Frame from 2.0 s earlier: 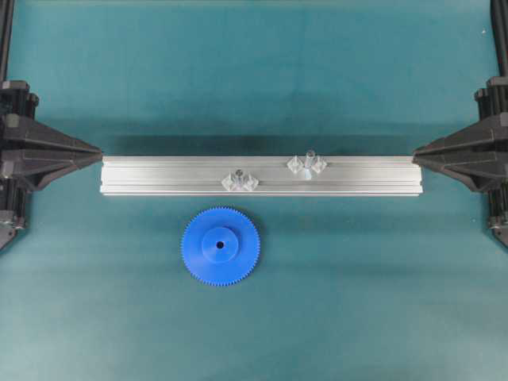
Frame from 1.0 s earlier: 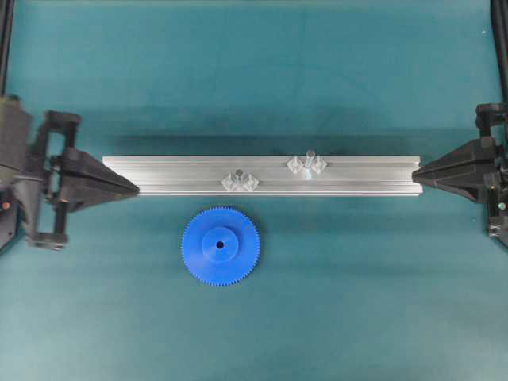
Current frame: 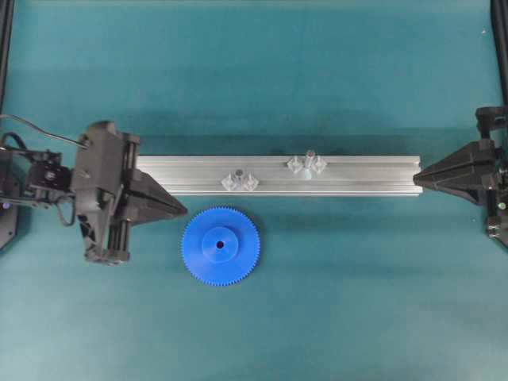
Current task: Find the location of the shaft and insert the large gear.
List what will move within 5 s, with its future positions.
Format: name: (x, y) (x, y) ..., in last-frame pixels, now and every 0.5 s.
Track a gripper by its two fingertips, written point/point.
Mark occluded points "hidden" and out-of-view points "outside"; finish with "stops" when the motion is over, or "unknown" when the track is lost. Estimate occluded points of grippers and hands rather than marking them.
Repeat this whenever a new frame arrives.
left gripper: (187, 209)/(187, 214) (212, 222)/(211, 227) (219, 229)/(218, 234) (220, 233)/(219, 238) (221, 235)/(220, 241) (221, 236)/(221, 242) (223, 228)/(220, 252) (224, 218)/(219, 266) (224, 221)/(219, 268) (224, 224)/(219, 267) (223, 227)/(219, 264)

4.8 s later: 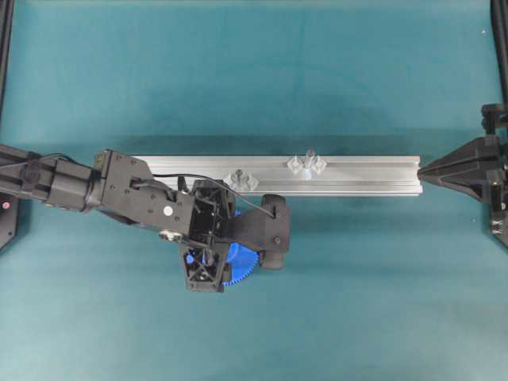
large blue gear: (221, 246) (220, 246) (223, 242) (241, 227) (260, 211) (282, 185) (305, 167) (313, 162) (314, 157) (312, 152) (311, 151)
left gripper: (223, 226)/(219, 265) (222, 227)/(218, 263) (225, 225)/(221, 258) (243, 209)/(239, 243) (262, 194)/(257, 228) (286, 167)/(279, 202) (309, 149)/(301, 184) (317, 145)/(309, 179) (317, 139)/(310, 173) (315, 135)/(309, 169) (314, 133)/(308, 167)

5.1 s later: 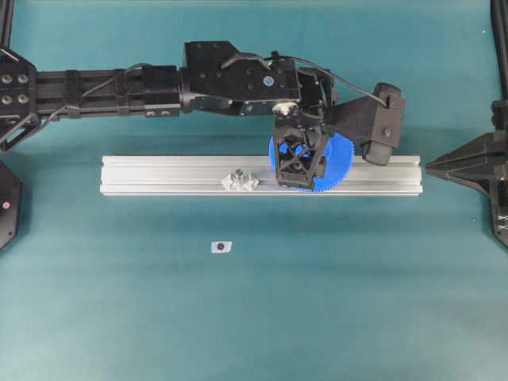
left gripper: (314, 133)/(308, 167) (314, 135)/(308, 169) (313, 136)/(308, 170) (313, 137)/(307, 172) (311, 134)/(306, 174) (310, 132)/(305, 176) (307, 131)/(303, 177) (305, 131)/(302, 178) stops

